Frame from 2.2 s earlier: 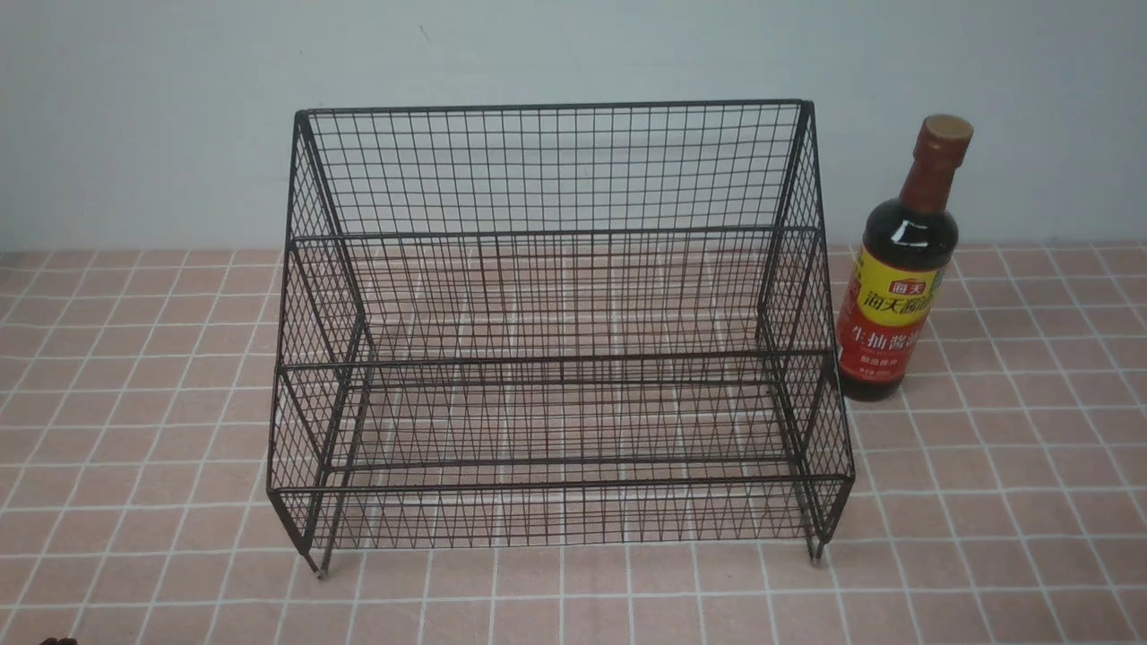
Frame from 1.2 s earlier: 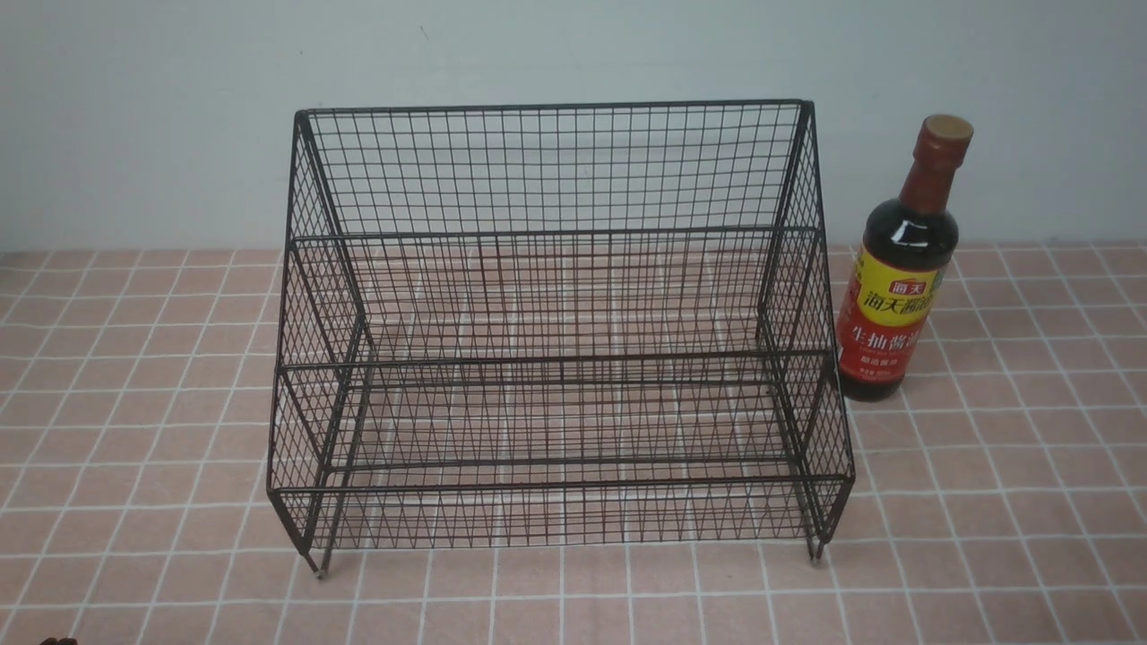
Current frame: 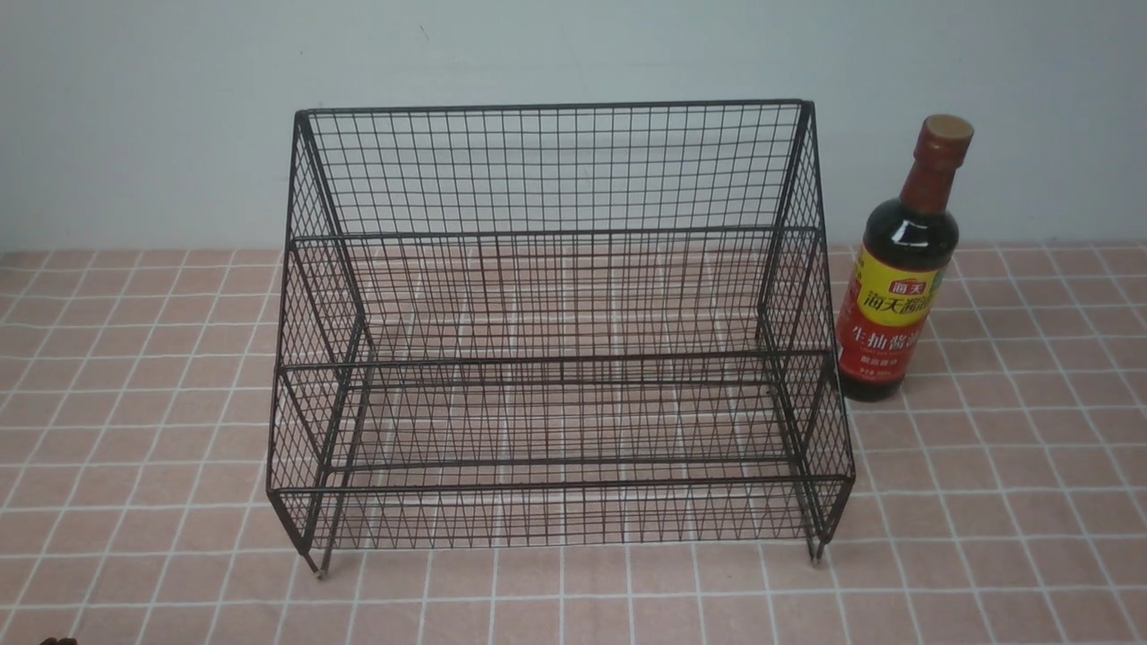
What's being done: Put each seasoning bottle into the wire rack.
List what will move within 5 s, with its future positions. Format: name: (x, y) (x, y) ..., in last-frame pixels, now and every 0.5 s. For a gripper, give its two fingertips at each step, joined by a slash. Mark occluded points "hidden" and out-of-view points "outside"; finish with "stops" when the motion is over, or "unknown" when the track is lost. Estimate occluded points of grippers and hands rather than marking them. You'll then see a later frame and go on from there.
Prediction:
soy sauce bottle: (901, 267) (901, 267) (901, 267) (901, 267) (901, 267) (901, 267) (906, 267) (914, 267) (967, 92) (838, 32) (730, 83)
robot's right gripper: outside outside (993, 66)/(1074, 60) (894, 125)/(963, 111) (893, 114)/(963, 99) (917, 100)/(993, 79) (894, 150)/(963, 133) (913, 165)/(950, 157) outside outside outside

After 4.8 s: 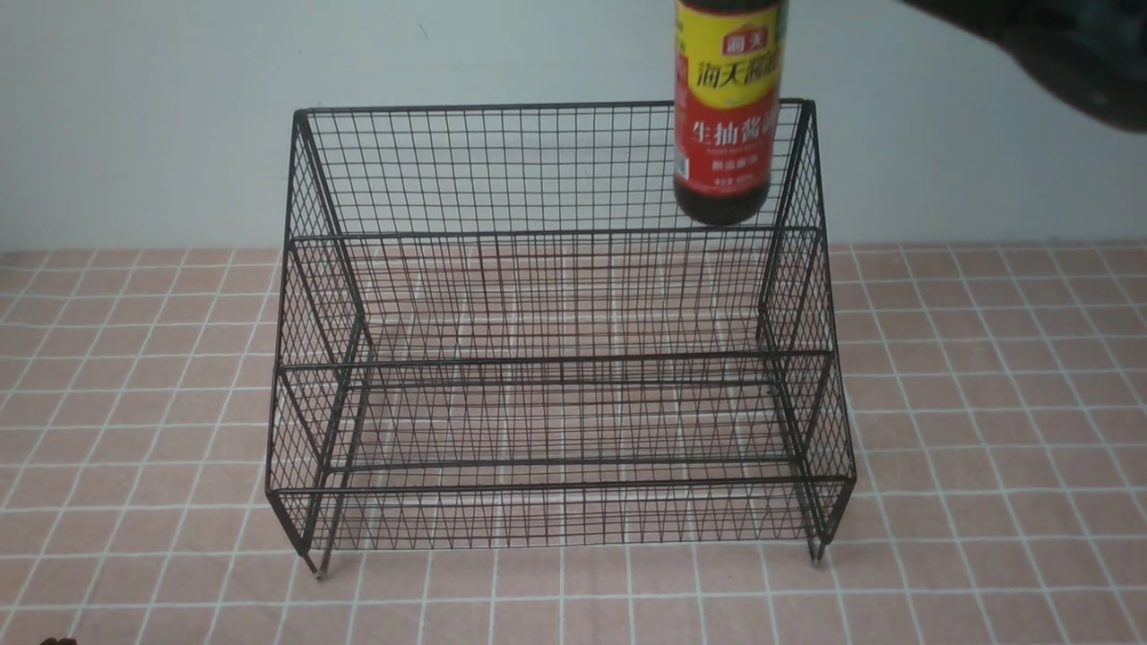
soy sauce bottle: (729, 63) (731, 114) (734, 165) (730, 202) (725, 214) (727, 221) stops
robot's right gripper: outside outside (714, 33)/(755, 22) (691, 96)/(728, 84) (694, 80)/(742, 65) outside outside outside outside outside outside

